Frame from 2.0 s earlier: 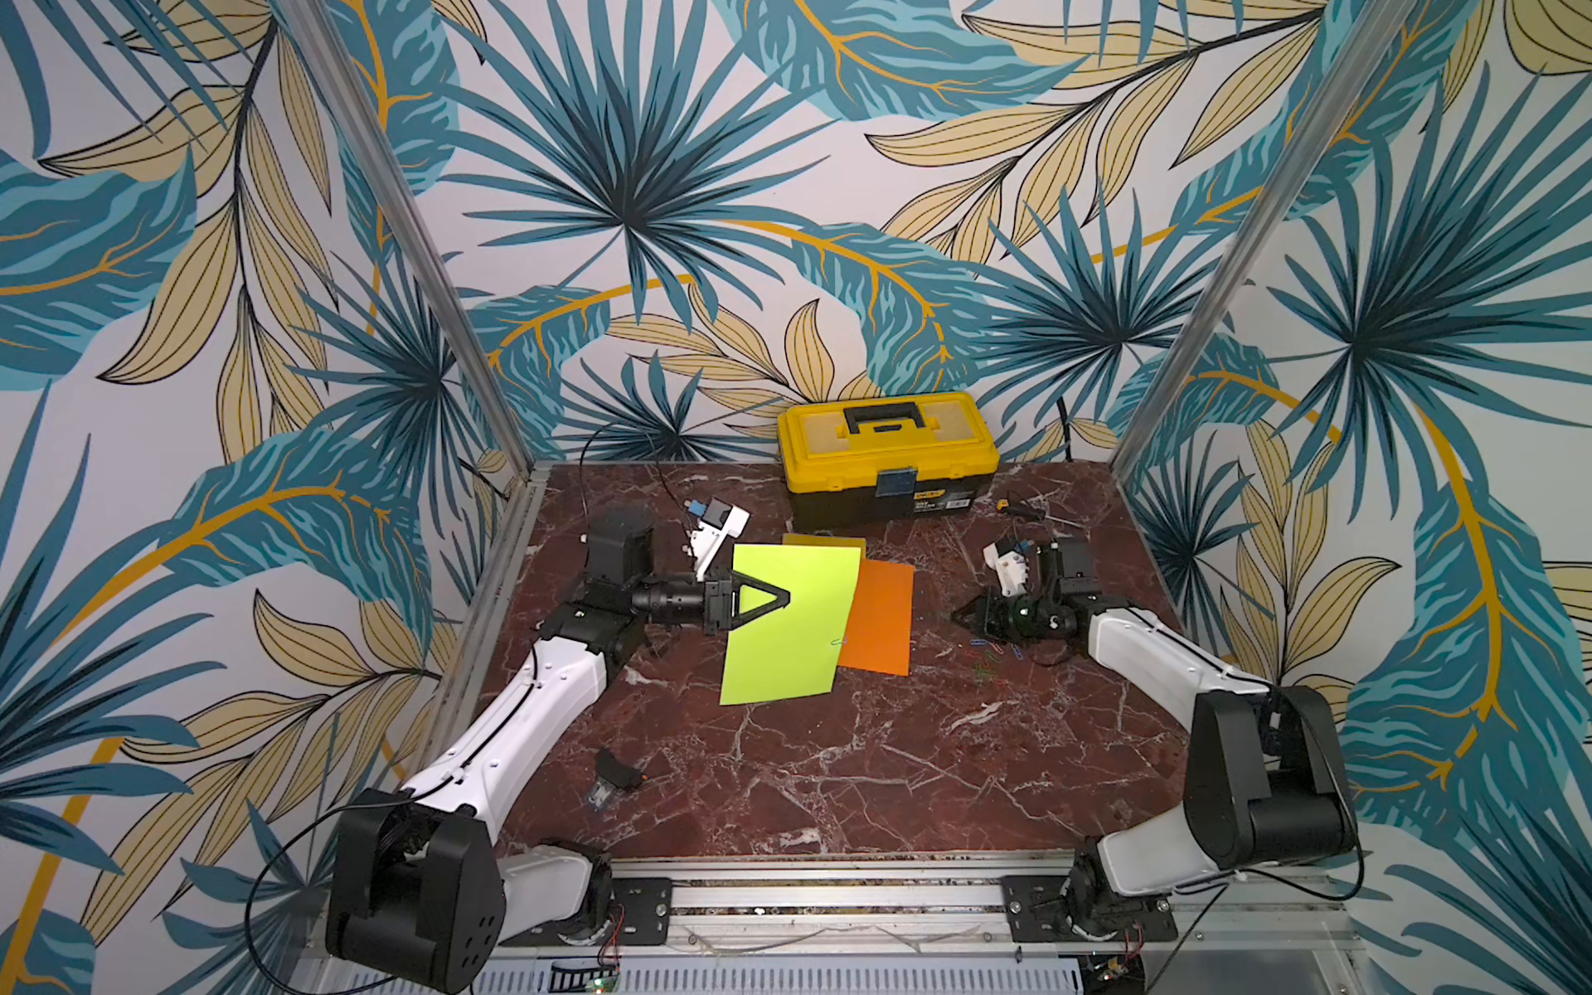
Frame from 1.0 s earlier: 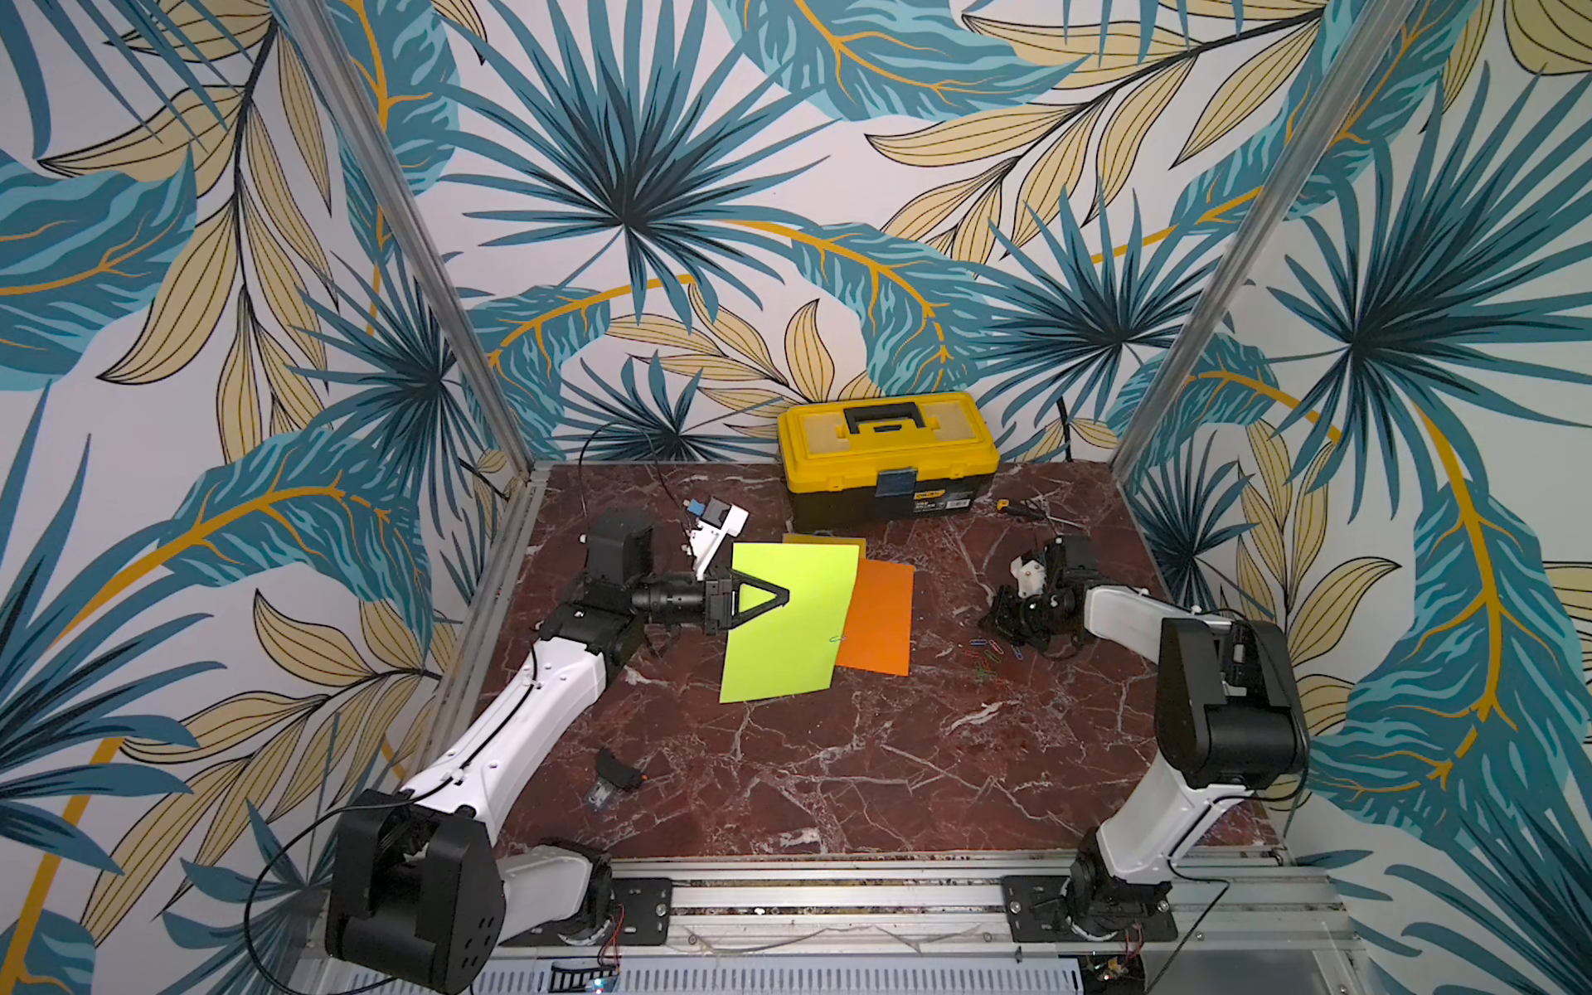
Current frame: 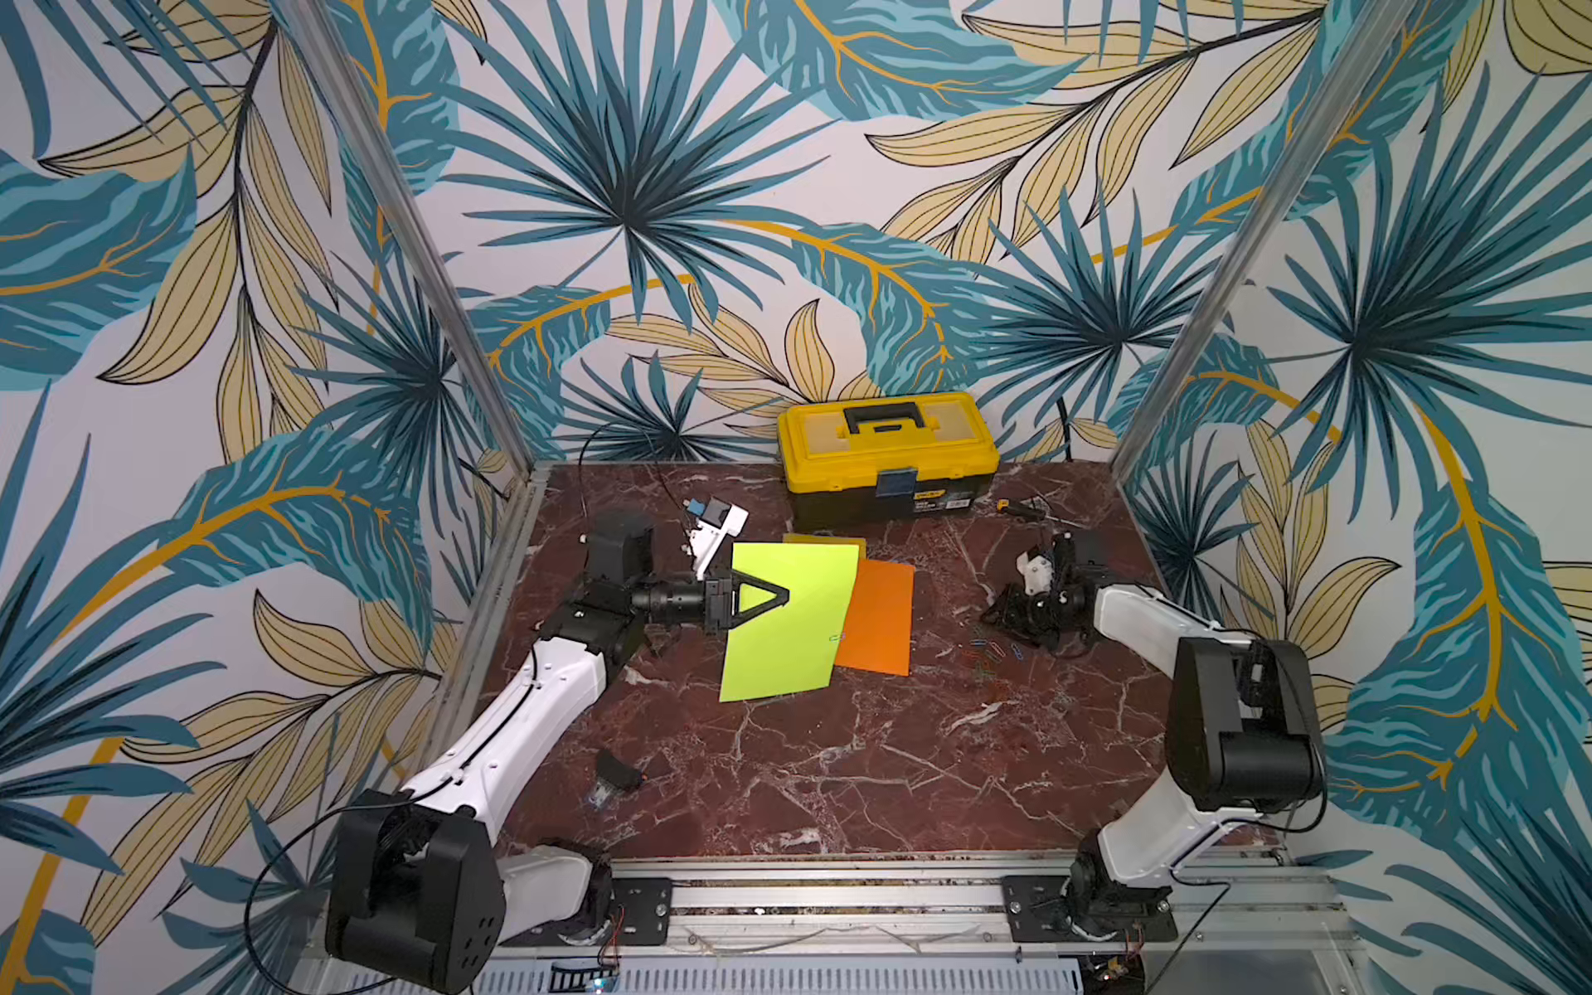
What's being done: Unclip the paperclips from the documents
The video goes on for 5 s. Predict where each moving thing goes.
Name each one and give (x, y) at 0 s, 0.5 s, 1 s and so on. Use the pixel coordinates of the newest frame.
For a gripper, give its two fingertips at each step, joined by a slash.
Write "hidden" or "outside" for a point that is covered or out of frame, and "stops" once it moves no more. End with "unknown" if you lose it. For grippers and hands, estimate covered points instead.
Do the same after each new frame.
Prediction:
lime green paper sheet: (789, 619) (791, 607) (799, 599) (803, 602) (803, 602) (803, 602) (808, 595) (813, 587) (807, 584) stops
small blue paperclip: (833, 639) (836, 624) (846, 619) (851, 628) (852, 631) (856, 634) (861, 624) (866, 614) (858, 611) stops
right gripper: (978, 622)/(990, 599) (928, 592)/(933, 580) (868, 597)/(873, 577) (844, 590)/(844, 583) (838, 586)/(838, 581) (838, 585)/(838, 580) (843, 573)/(843, 568) (848, 562)/(848, 557) (847, 582)/(848, 574) (845, 601)/(847, 591) (844, 612)/(846, 601)

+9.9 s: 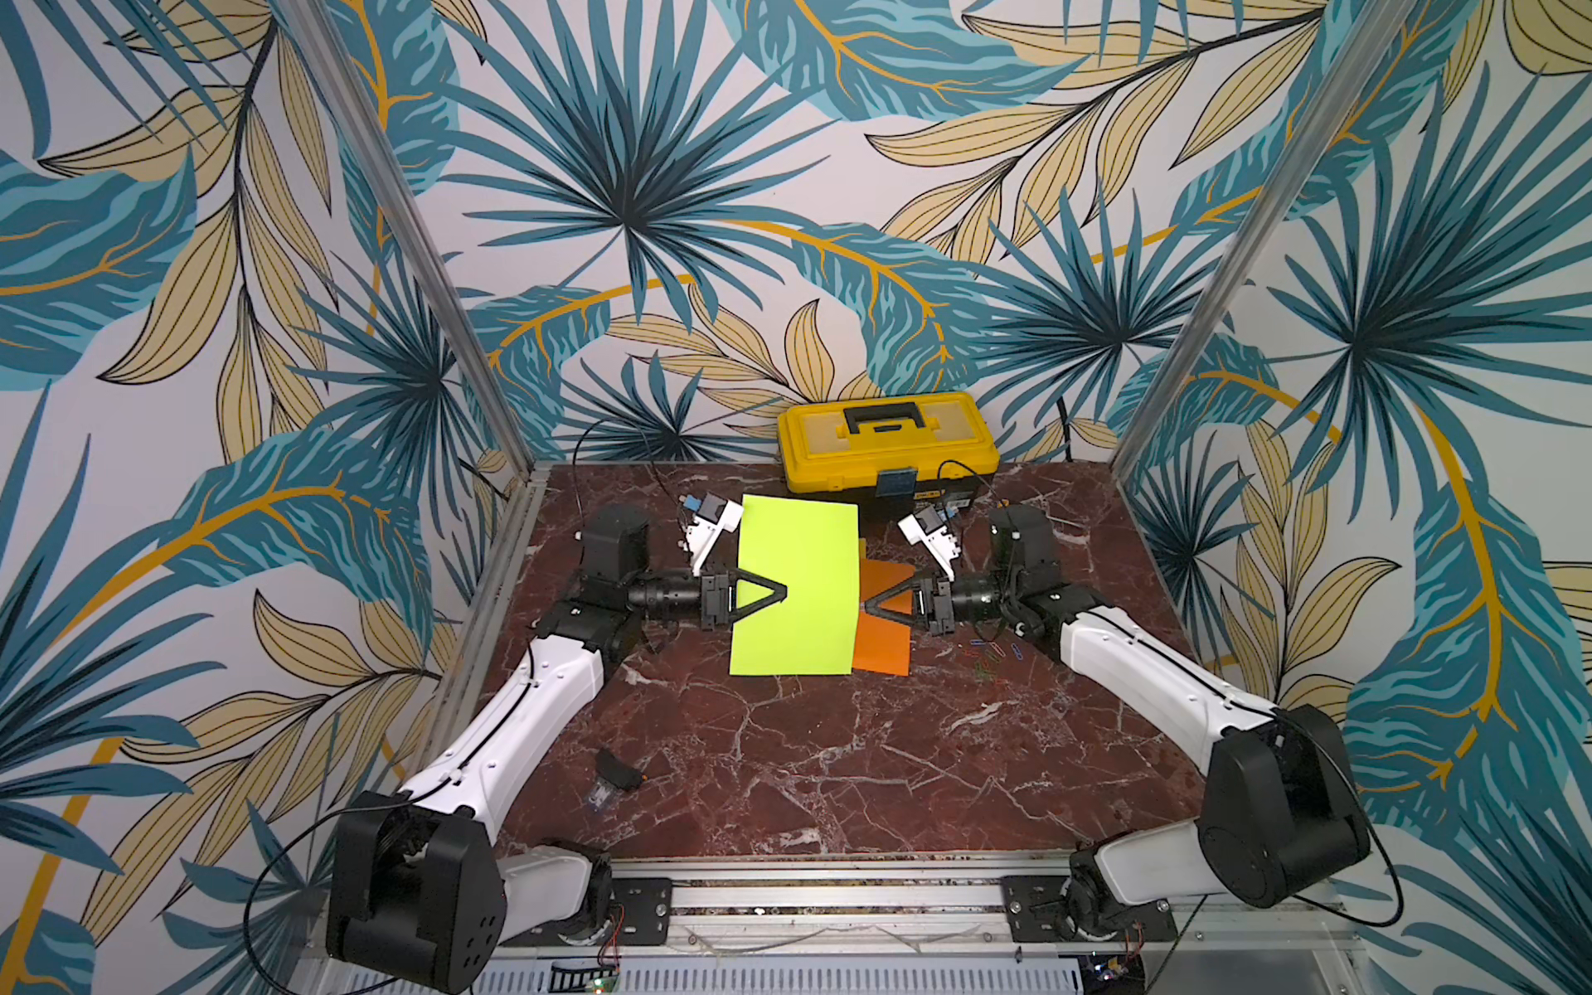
lime green paper sheet: (796, 585) (793, 585) (793, 588) (792, 592) (791, 595) (790, 597) (784, 598) (774, 607) (769, 618) (764, 630) (761, 636)
small blue paperclip: (866, 604) (883, 602) (916, 616) (945, 630) (963, 640) stops
left gripper: (786, 590)/(786, 595) (786, 590)/(786, 595) (785, 592)/(785, 597) (784, 595)/(784, 600) (784, 597)/(784, 602) (783, 599)/(783, 604) (777, 598)/(777, 603) (769, 603)/(769, 608) (764, 611)/(764, 616) (753, 623)/(753, 628) (749, 624)/(749, 631)
right gripper: (866, 607)/(866, 602) (886, 604)/(886, 599) (916, 617)/(916, 612) (944, 631)/(944, 626) (961, 640)/(961, 634) (963, 640)/(964, 631) (963, 631)/(973, 614) (966, 615)/(983, 592) (967, 603)/(985, 581) stops

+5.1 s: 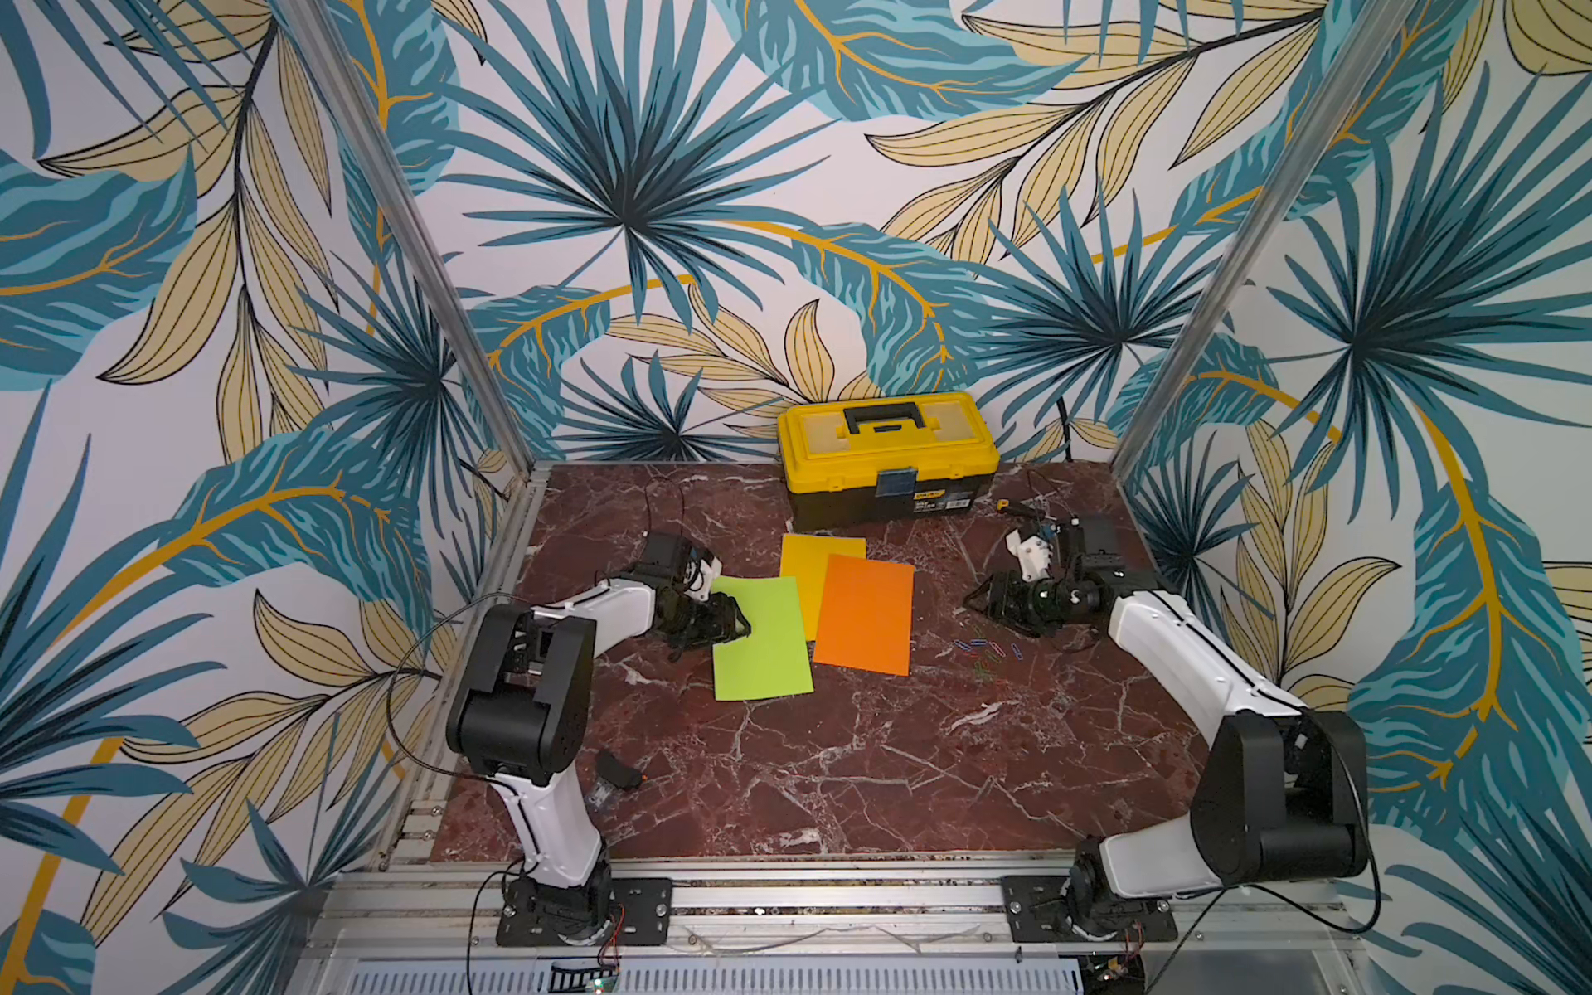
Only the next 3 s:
left gripper: (749, 624)/(749, 632) (718, 594)/(728, 620) (691, 594)/(698, 631) (645, 605)/(677, 624) (601, 613)/(659, 615) (577, 603)/(654, 598) (577, 597)/(652, 592)
right gripper: (963, 602)/(983, 580) (960, 600)/(980, 577) (958, 590)/(980, 568) (976, 597)/(1005, 581) (993, 604)/(1031, 595) (998, 604)/(1054, 597) (1002, 604)/(1065, 599)

